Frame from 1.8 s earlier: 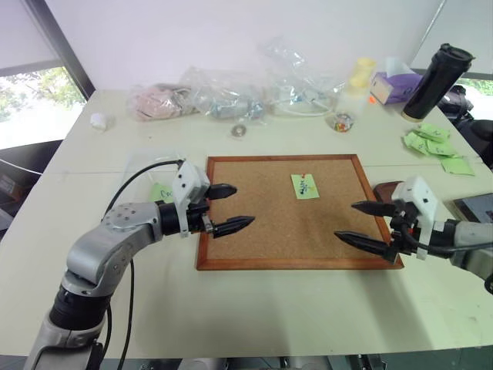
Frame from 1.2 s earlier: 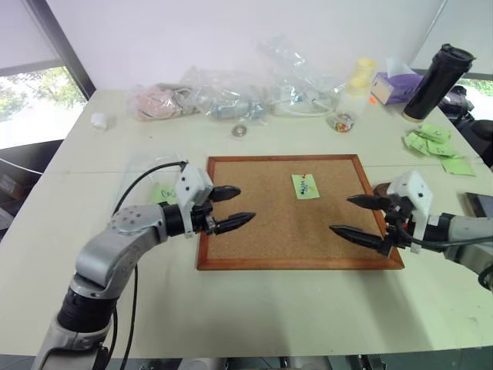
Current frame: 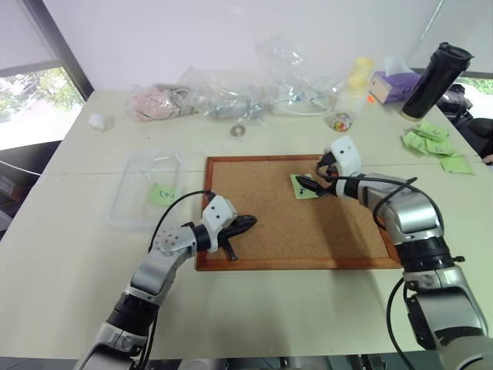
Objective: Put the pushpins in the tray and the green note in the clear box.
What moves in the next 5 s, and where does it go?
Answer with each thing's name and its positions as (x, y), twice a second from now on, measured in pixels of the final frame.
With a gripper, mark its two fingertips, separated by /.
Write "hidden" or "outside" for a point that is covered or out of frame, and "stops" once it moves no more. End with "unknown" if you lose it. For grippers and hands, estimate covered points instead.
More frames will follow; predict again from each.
red pushpin: (303, 176) (311, 168) (322, 157) (332, 147) (358, 165) (378, 182) (388, 192) (389, 190) stops
right gripper: (316, 170)/(296, 177) (319, 163)/(305, 169) (325, 154)/(317, 158) (331, 144)/(330, 146) (357, 162)/(355, 164) (378, 180)/(376, 182) (384, 188)/(379, 192) (354, 183)/(341, 191) (324, 179)/(304, 190) (317, 181)/(307, 187) (308, 184)/(306, 187)

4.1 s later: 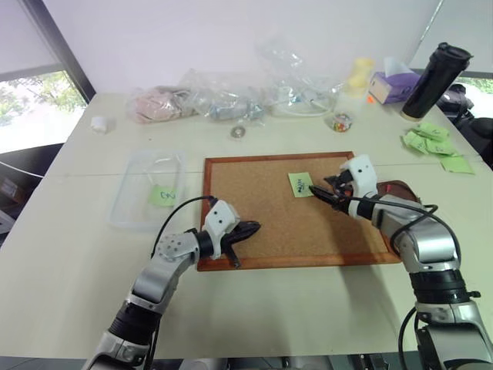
yellow pushpin: (310, 186) (308, 186) (311, 181) (342, 167) (396, 185) (391, 198) hidden hidden (402, 207) stops
right gripper: (324, 179)/(308, 187) (315, 182)/(307, 187) (312, 180)/(310, 182) (342, 164)/(339, 167) (397, 182)/(394, 184) (396, 193)/(385, 195) (377, 183)/(353, 189) (329, 178)/(306, 187) (303, 187)/(289, 195) (299, 189)/(297, 191) (297, 185)/(295, 188)

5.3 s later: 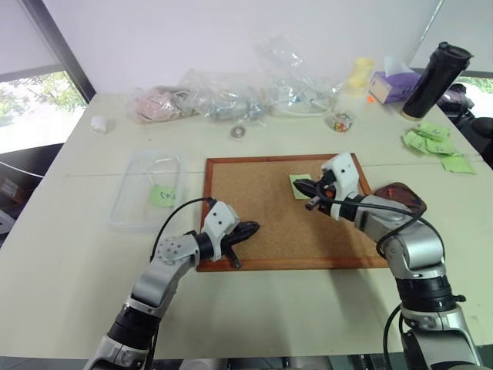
blue pushpin: (296, 183) (386, 178) (400, 197) (403, 195) (404, 195) (405, 196) (405, 196) (404, 195) (399, 193) stops
green note: (303, 187) (300, 186) (303, 187) (303, 187) (303, 187) (303, 187) (303, 187) (301, 186) (295, 186) (287, 189) (275, 190)
left gripper: (257, 224)/(260, 226) (256, 224)/(257, 226) (257, 224)/(260, 226) (257, 224)/(260, 226) (257, 224)/(260, 226) (257, 224)/(260, 226) (257, 224)/(260, 226) (256, 223)/(257, 226) (248, 222)/(250, 225) (242, 188)/(244, 191) (247, 175)/(249, 177)
right gripper: (295, 180)/(293, 183) (386, 175)/(384, 177) (400, 194)/(397, 197) (408, 191)/(388, 197) (352, 183)/(332, 190) (306, 178)/(287, 184) (303, 179)/(286, 187) (293, 185)/(291, 187) (293, 184)/(291, 187) (291, 187)/(289, 189) (282, 185)/(279, 187)

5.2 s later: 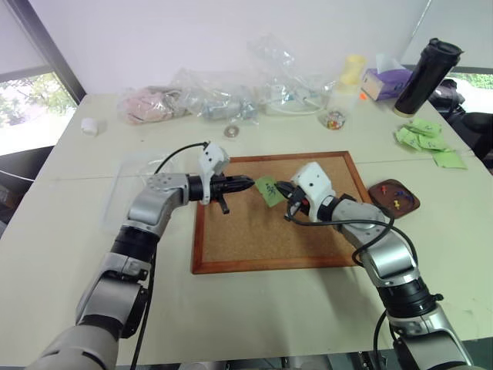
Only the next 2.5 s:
green note: (270, 190) (269, 192) (265, 192) (255, 180) (205, 158) (149, 150)
left gripper: (253, 180)/(254, 183) (255, 175)/(260, 187) (262, 182)/(266, 190) (257, 175)/(258, 178) (207, 154)/(208, 156) (152, 147)/(153, 150)
right gripper: (277, 183)/(274, 185) (274, 184)/(272, 186) (270, 184)/(268, 186) (284, 186)/(282, 188) (298, 194)/(296, 197) (285, 204)/(283, 207)

